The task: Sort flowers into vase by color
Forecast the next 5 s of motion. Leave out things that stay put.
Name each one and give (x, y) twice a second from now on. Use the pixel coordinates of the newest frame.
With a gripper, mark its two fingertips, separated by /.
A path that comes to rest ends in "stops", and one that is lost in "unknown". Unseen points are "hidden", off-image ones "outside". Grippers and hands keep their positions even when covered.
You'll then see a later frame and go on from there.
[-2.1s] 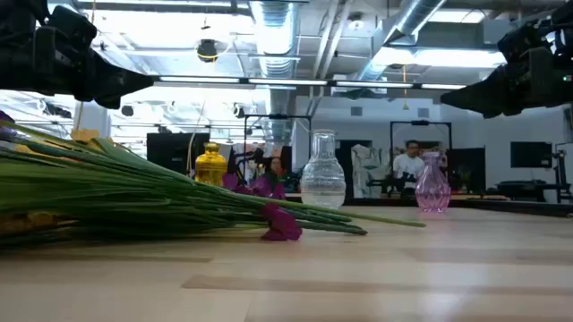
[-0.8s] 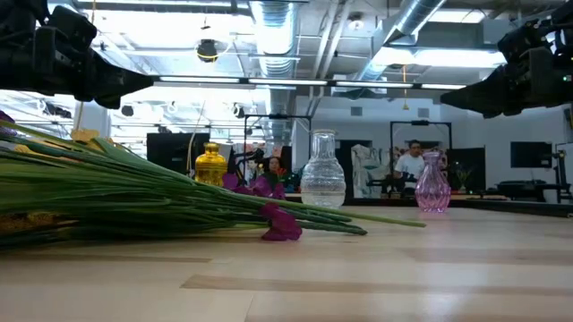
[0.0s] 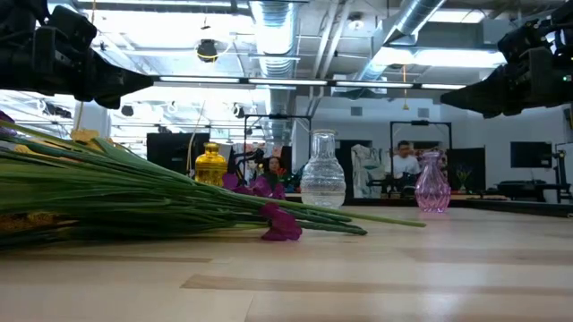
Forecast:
robot's left gripper: (151, 82)/(151, 82) (151, 82)/(151, 82) (151, 82)/(151, 82) (151, 82)/(151, 82) (155, 88)/(151, 78) (158, 74)/(150, 51) (176, 56)/(169, 36) (181, 61)/(165, 36) (170, 122)/(149, 103) (157, 176)/(133, 164) (142, 180)/(132, 175)

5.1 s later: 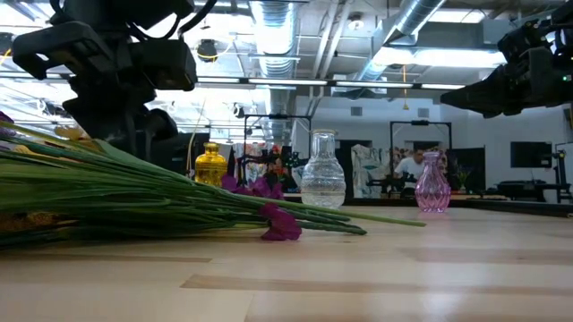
yellow flower bunch: (165, 182) (163, 168) (173, 125) (202, 115) (243, 90) (266, 65) (269, 59) stops
orange-yellow tulip: (208, 189) (206, 189) (217, 192) (248, 196) (299, 190) (323, 196) (324, 202) stops
robot's left gripper: (140, 179)/(134, 176) (141, 164)/(141, 164) (168, 114)/(168, 114) (199, 104)/(199, 104) (245, 77)/(245, 77) (263, 48)/(263, 48) (262, 43)/(262, 43) (262, 45)/(262, 45) stops
robot's right gripper: (442, 102)/(442, 103) (442, 96)/(440, 98) (443, 92)/(439, 100) (446, 77)/(439, 92) (448, 48)/(439, 67) (438, 46)/(431, 67) (417, 34)/(411, 58) (372, 19)/(367, 41) (332, 22)/(329, 43) (315, 44)/(313, 62) (307, 28)/(307, 50)

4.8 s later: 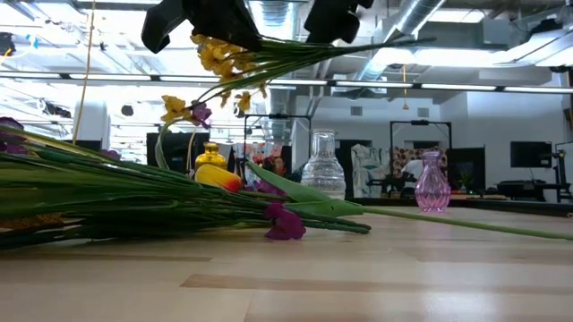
yellow flower bunch: (268, 61) (270, 59) (270, 46) (269, 32) (268, 20) (266, 12) (264, 3) (264, 2) hidden hidden hidden
orange-yellow tulip: (324, 202) (324, 202) (322, 202) (321, 201) (316, 200) (296, 197) (277, 194) (264, 193) stops
purple flower bunch: (118, 185) (118, 185) (118, 181) (117, 177) (117, 173) (120, 165) (123, 158) (126, 158) (129, 165) (131, 171) (132, 175)
leafy flower bunch: (151, 216) (151, 216) (151, 216) (150, 215) (150, 214) (153, 211) (156, 208) stops
robot's left gripper: (261, 49)/(261, 49) (263, 47)/(263, 47) (265, 44)/(264, 45) (260, 24)/(258, 35) (241, 10)/(244, 12) (204, 71)/(207, 63) (210, 88)/(215, 80) (215, 86)/(219, 81) (202, 99)/(202, 99) (190, 107)/(189, 104) (183, 93)/(178, 75)
robot's right gripper: (308, 28)/(307, 49) (303, 60)/(304, 78) (301, 78)/(302, 81) (305, 78)/(305, 79) (290, 42)/(291, 43) (275, 23)/(275, 23) outside outside outside outside outside

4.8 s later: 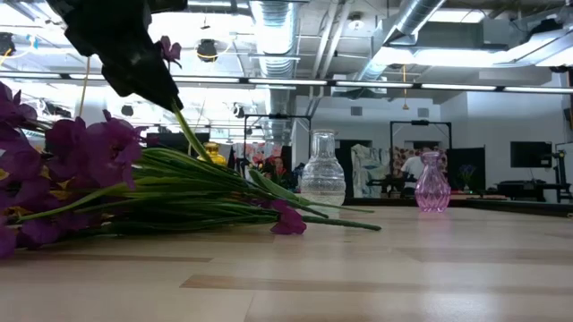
yellow flower bunch: hidden hidden (373, 3) (371, 0) (342, 0) (324, 0) (307, 0) (292, 0) (286, 1) (281, 2) (278, 2)
robot's left gripper: (178, 107)/(174, 95) (204, 69)/(199, 49) (246, 40)/(247, 25) (280, 28)/(287, 13) (294, 7)/outside (294, 16)/outside (297, 5)/outside (297, 5)/outside (294, 7)/outside (299, 1)/(299, 1) (297, 5)/(297, 5)
robot's right gripper: outside (383, 13)/(383, 14) (384, 23)/(384, 24) (354, 9)/(354, 11) (326, 19)/(327, 20) (311, 22)/(312, 23) (294, 27)/(295, 28) (271, 25)/(272, 26) (266, 24)/(267, 26) (264, 27)/(267, 29) (272, 36)/(286, 42)

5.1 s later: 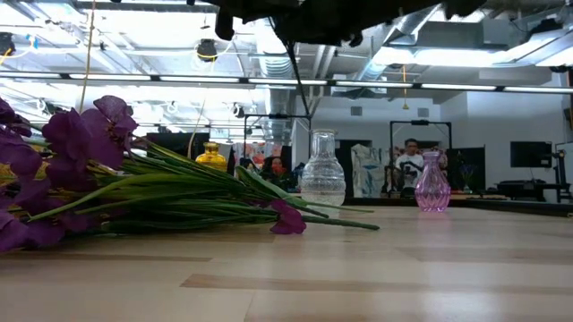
yellow flower bunch: (278, 2) (267, 2) (231, 9) (225, 33) (218, 56) (212, 76) (206, 93) (203, 100) stops
yellow glass vase: (210, 175) (210, 175) (210, 175) (210, 175) (210, 175) (206, 175) (201, 175) (196, 174) stops
robot's left gripper: (297, 7)/(297, 7) (281, 14)/(281, 14) (240, 37)/(241, 37) (229, 65)/(230, 65) (227, 74)/(227, 74) (220, 96)/(220, 96) (214, 111)/(214, 111) (210, 119)/(211, 119) (207, 119)/(213, 118) (200, 124)/(211, 124) (191, 121)/(206, 123)
robot's right gripper: (278, 31)/(291, 39) (310, 19)/(318, 27) (322, 9)/(330, 18) stops

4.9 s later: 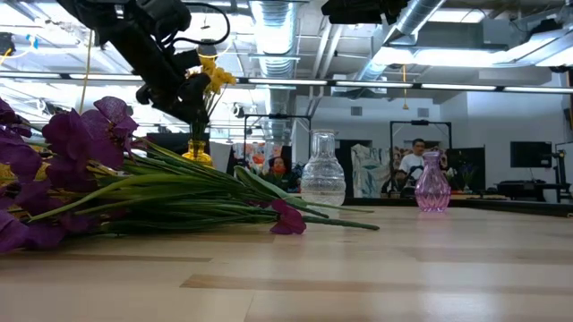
purple flower bunch: (131, 173) (131, 173) (131, 173) (131, 173) (131, 173) (131, 173) (131, 173) (131, 173) (131, 173) (126, 188) (125, 158)
robot's left gripper: (192, 122)/(207, 123) (179, 119)/(192, 121) (173, 110)/(184, 111) (165, 78)/(173, 68) (167, 65)/(169, 49) (173, 64)/(176, 50) (174, 64)/(176, 50) (178, 59)/(181, 44) stops
robot's right gripper: (323, 12)/(330, 21) (323, 12)/(330, 22) (323, 12)/(330, 21) (326, 9)/(329, 20) outside/(325, 4) (285, 12)/(274, 26) (226, 70)/(213, 78) (185, 150)/(180, 145) (191, 158)/(187, 153) (188, 194)/(185, 187) (190, 161)/(190, 160)

